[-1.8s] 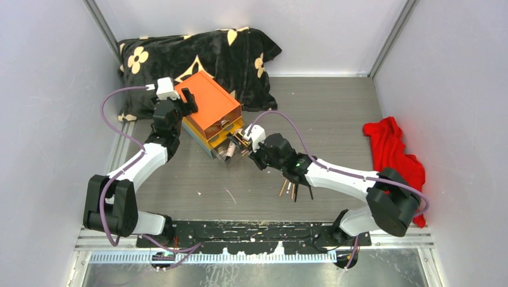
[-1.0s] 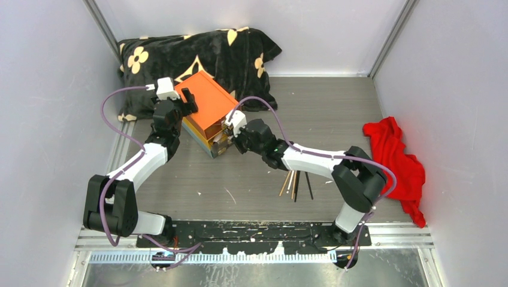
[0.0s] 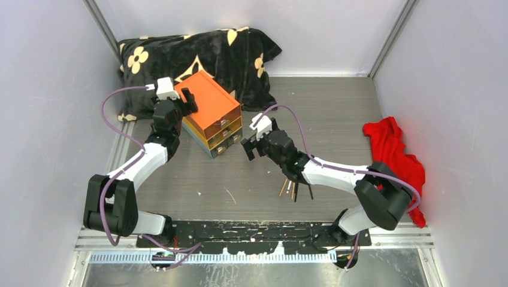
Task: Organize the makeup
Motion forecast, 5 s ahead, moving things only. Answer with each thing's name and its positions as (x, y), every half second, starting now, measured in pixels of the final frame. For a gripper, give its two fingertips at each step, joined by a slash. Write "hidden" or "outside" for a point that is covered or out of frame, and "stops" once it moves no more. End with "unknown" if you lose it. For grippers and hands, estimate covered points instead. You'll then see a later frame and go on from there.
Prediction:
small clear drawer: (226, 131) (226, 131) (226, 131) (226, 131) (226, 131) (227, 132) (229, 133) (232, 136) (237, 140) (241, 144) (243, 146)
robot's right gripper: (245, 143)/(263, 129) (243, 151)/(260, 138) (233, 142)/(248, 130) (231, 140)/(242, 129) (232, 143)/(243, 133) (232, 144)/(243, 134) (233, 141)/(239, 135) (241, 148)/(248, 143) (249, 156)/(256, 150) (252, 161)/(262, 153) (263, 151)/(274, 145)

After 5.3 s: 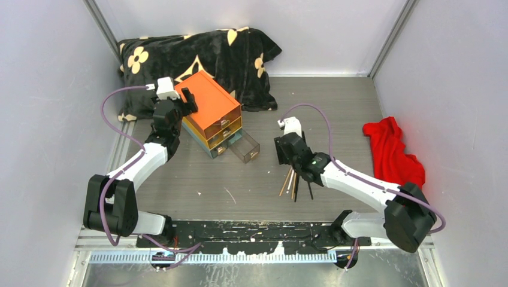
thin black makeup brush: (309, 182) (309, 182) (309, 182) (309, 182) (306, 172) (301, 155) (289, 144) (277, 138) (271, 134) (273, 138) (275, 142)
robot's right gripper: (283, 151)/(297, 148) (305, 167)/(316, 167) (307, 171)/(313, 171) (303, 162)/(309, 163) (306, 162)/(306, 162) (311, 146)/(311, 146) (286, 120)/(286, 120) (253, 108)/(253, 108) (251, 110)/(251, 110) (277, 108)/(292, 106) (290, 127)/(301, 130)

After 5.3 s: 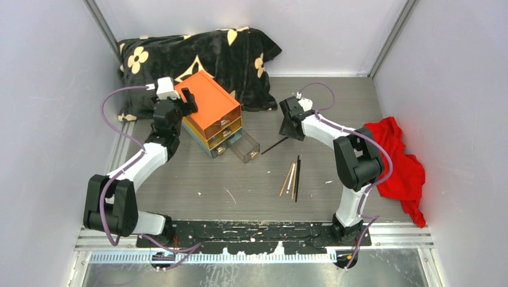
thin black makeup brush: (276, 144) (276, 144) (277, 144) (285, 148) (284, 137) (264, 129) (248, 134) hidden hidden hidden hidden
robot's right gripper: (287, 133)/(297, 137) (289, 135)/(295, 137) (289, 133)/(295, 135) (294, 132)/(294, 132) (294, 119)/(294, 119) (268, 103)/(268, 103) (252, 107)/(252, 107) (251, 120)/(251, 120) (251, 128)/(251, 128) (256, 134)/(256, 134) (252, 142)/(252, 142)

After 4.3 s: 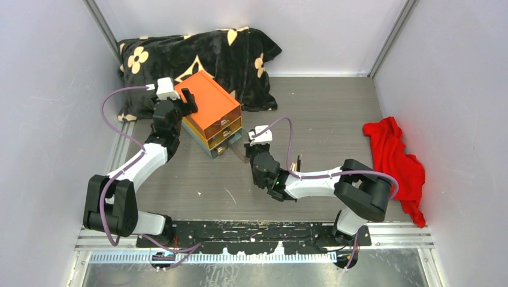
thin black makeup brush: hidden hidden (252, 157) (244, 154) (237, 148) stops
robot's right gripper: (253, 131)/(253, 131) (253, 138)/(253, 138) (253, 153)/(253, 153) (248, 158)/(248, 158) (241, 146)/(244, 145) (244, 145)/(255, 140) (271, 134)/(289, 131) (310, 152)/(320, 154) (300, 163)/(308, 164) stops

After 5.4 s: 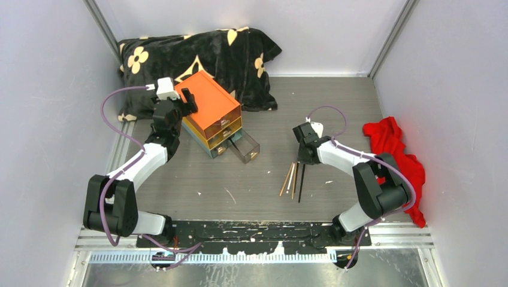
long black makeup pencil: (302, 182) (303, 160) (272, 131) (251, 122) (246, 138) hidden hidden hidden hidden (239, 149) (238, 147)
robot's right gripper: (306, 161)/(306, 161) (308, 136)/(308, 136) (278, 106)/(278, 106) (256, 100)/(256, 100) (248, 118)/(248, 118) (249, 130)/(249, 130) (248, 136)/(248, 136) (247, 145)/(247, 145) (252, 160)/(252, 160) (242, 155)/(242, 155) (243, 141)/(257, 136)

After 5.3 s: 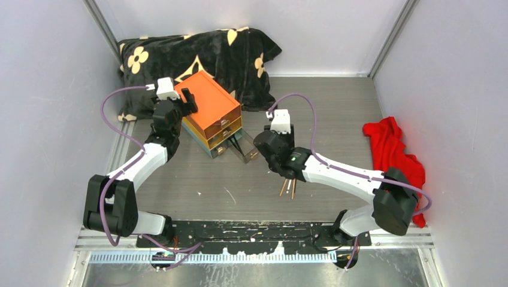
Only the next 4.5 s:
slim dark makeup pencil: (297, 172) (297, 172) (297, 172) (299, 170) (302, 165) (299, 153) stops
robot's right gripper: (276, 136)/(288, 136) (307, 161)/(314, 162) (298, 158)/(305, 159) (298, 154)/(301, 155) (307, 155)/(307, 155) (300, 117)/(300, 117) (294, 117)/(297, 117) (296, 141)/(304, 140) (294, 148)/(300, 147) (296, 155)/(301, 155)

